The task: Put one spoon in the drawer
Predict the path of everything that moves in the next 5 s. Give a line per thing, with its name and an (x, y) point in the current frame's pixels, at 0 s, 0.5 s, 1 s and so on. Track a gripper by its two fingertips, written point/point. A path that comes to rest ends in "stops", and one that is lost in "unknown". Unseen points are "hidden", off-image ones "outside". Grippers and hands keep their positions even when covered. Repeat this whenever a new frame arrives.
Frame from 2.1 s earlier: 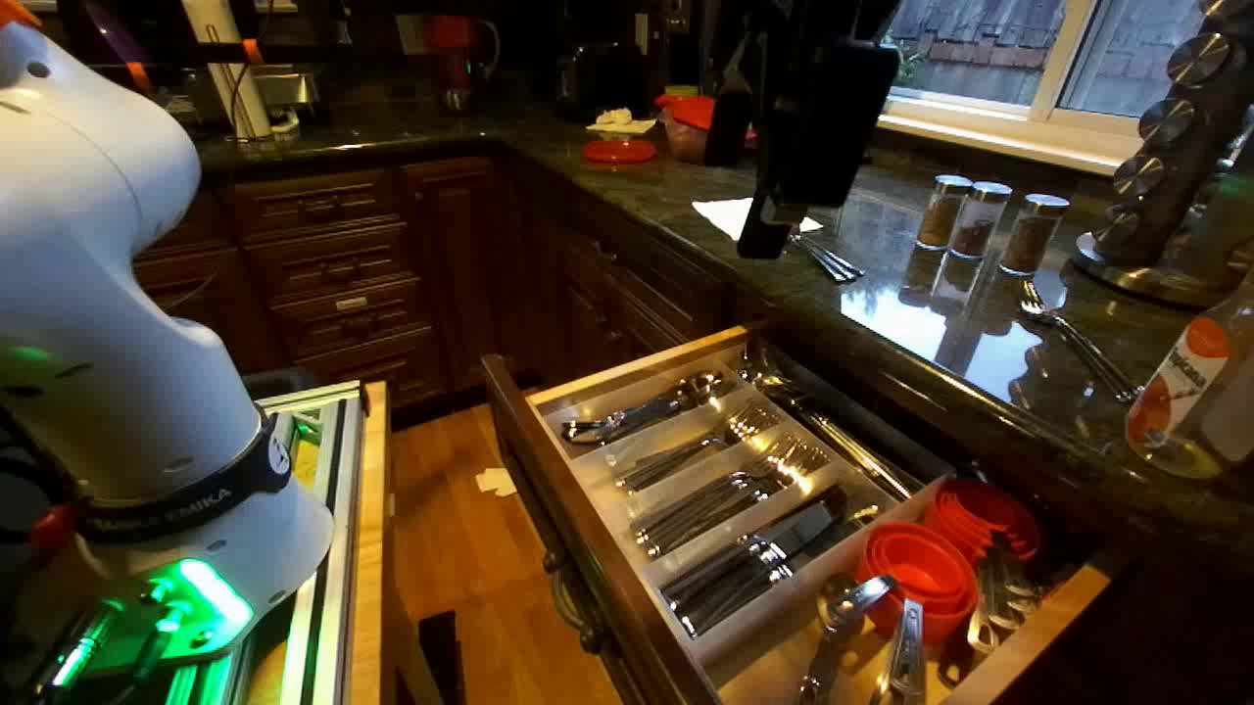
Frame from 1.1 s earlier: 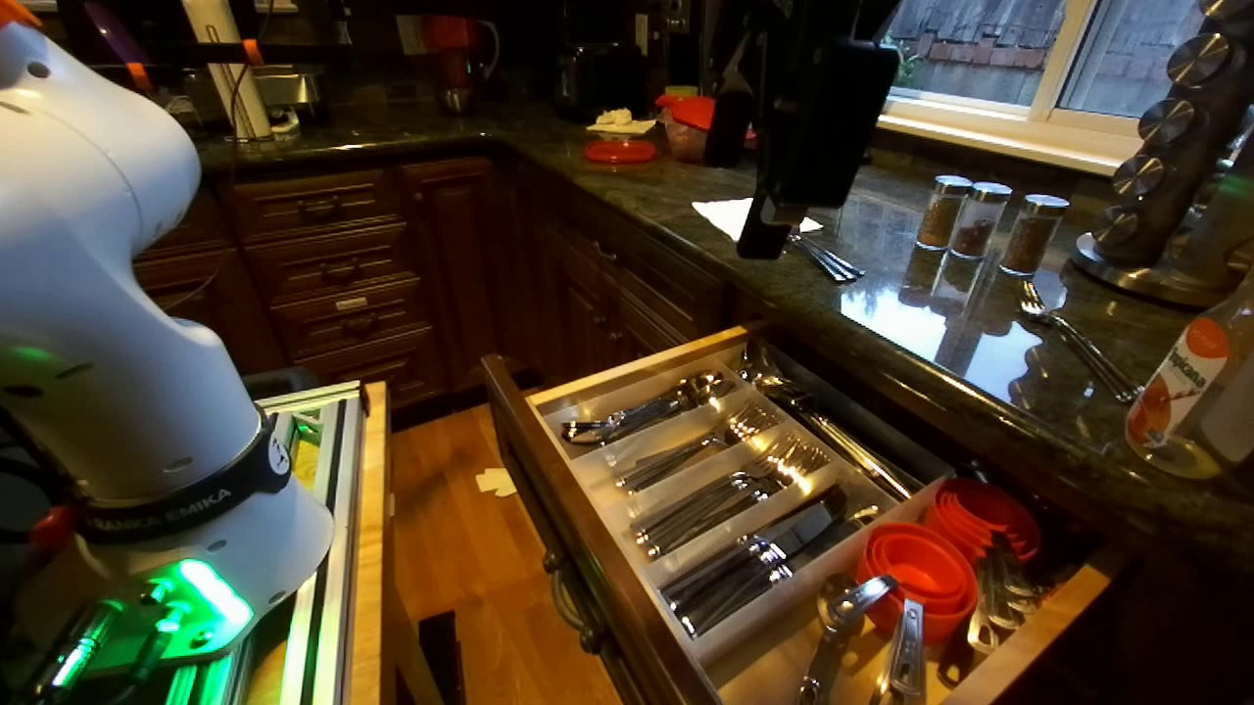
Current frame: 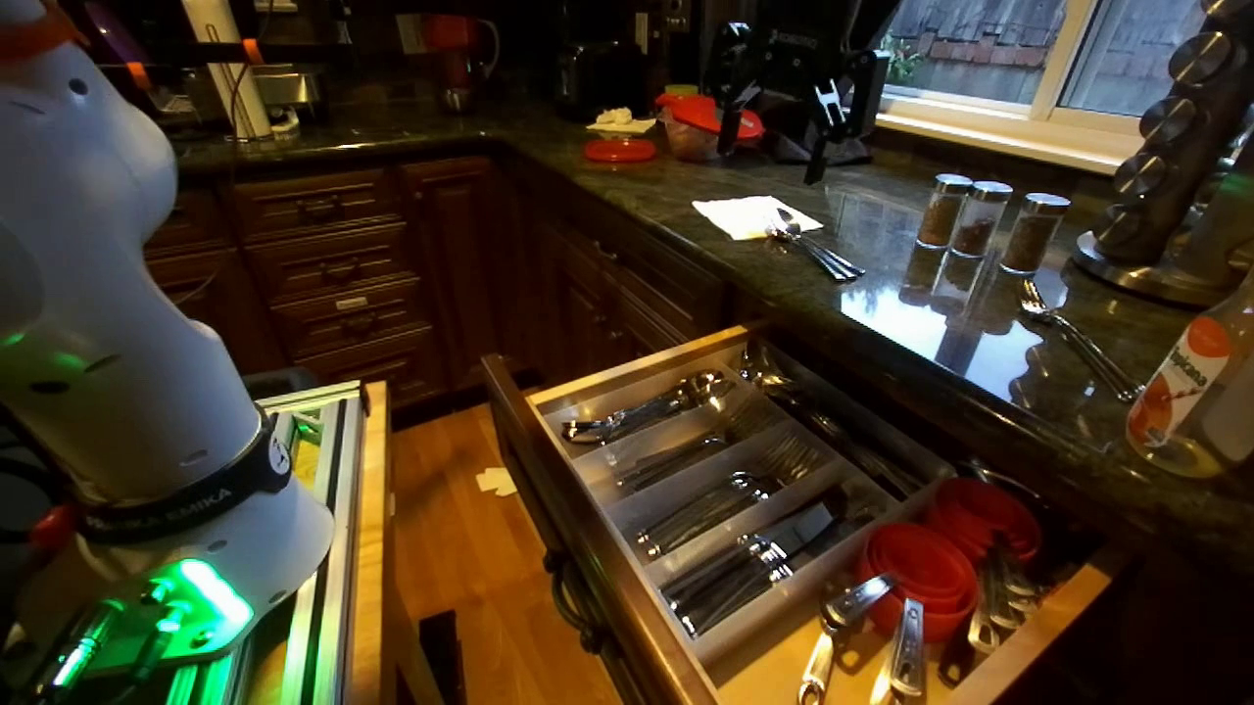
gripper: (811, 185)/(730, 157) (855, 200)/(768, 189) (850, 203)/(769, 201) (851, 203)/(770, 201) (836, 200)/(762, 201) (837, 223)/(774, 228) (837, 230)/(793, 238) (826, 243)/(799, 248) (822, 247)/(805, 251) (814, 244)/(814, 244) (819, 241)/(813, 242)

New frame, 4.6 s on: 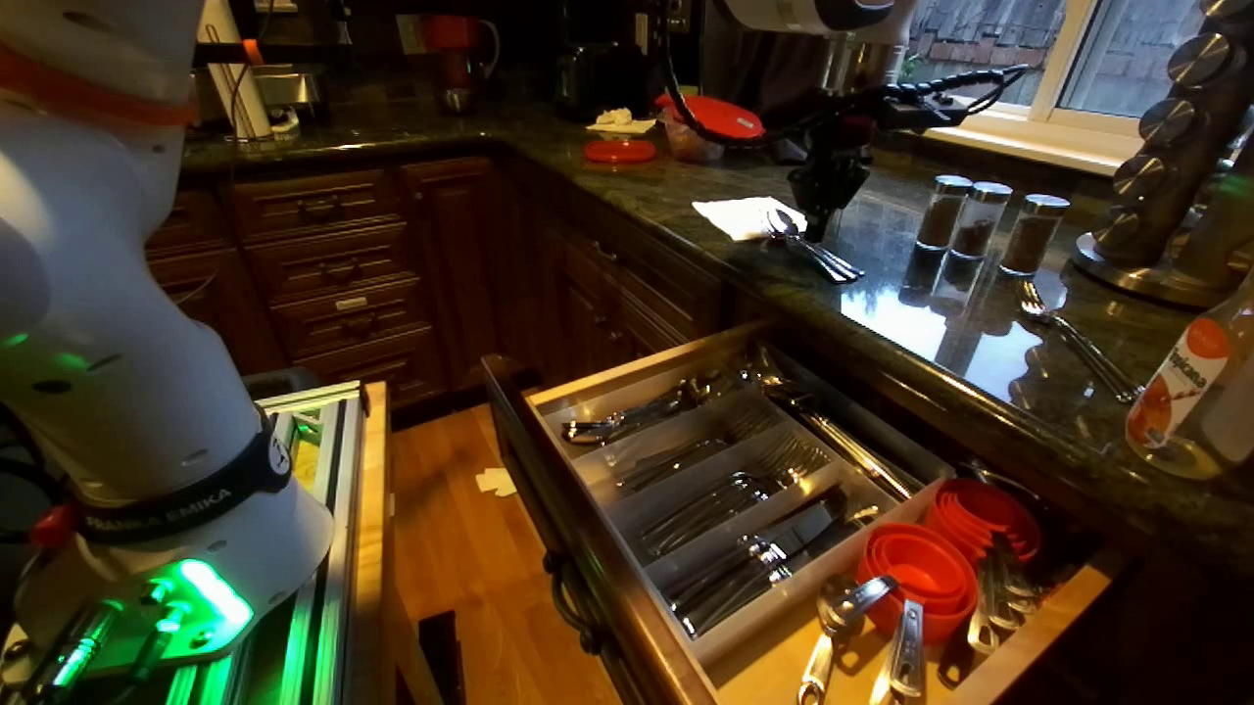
silver spoon: (813, 245) (813, 242) (813, 240) (813, 236) (810, 226) (794, 204) (769, 204) (740, 212) (705, 223) (704, 237) (681, 265)
gripper: (815, 243)/(815, 243) (821, 242)/(810, 245) (819, 247)/(811, 249) (820, 241)/(818, 241) (817, 234)/(815, 235) (799, 200)/(796, 200) (769, 193)/(765, 192) (743, 223)/(739, 223) (712, 227)/(708, 227) (710, 237)/(706, 237) (667, 264)/(663, 264)

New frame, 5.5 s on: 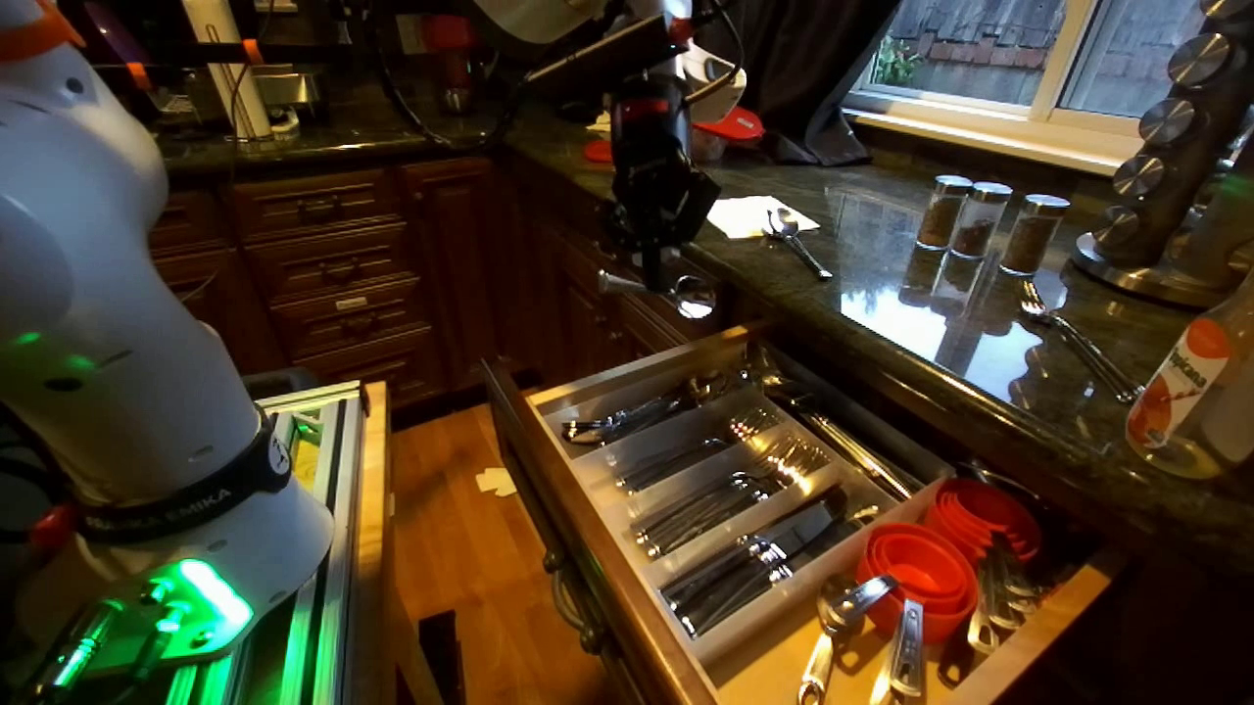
silver spoon: (660, 292) (682, 318) (686, 337) (668, 357) (651, 378) (648, 388) (656, 392) (659, 404) stops
gripper: (664, 291)/(660, 291) (686, 319)/(682, 320) (687, 336)/(684, 337) (679, 346)/(676, 347) (654, 382)/(651, 383) (649, 393)/(647, 394) (663, 391)/(661, 392) (676, 393)/(669, 397) (689, 350)/(657, 375) (704, 282)/(648, 317) (722, 221)/(647, 236)

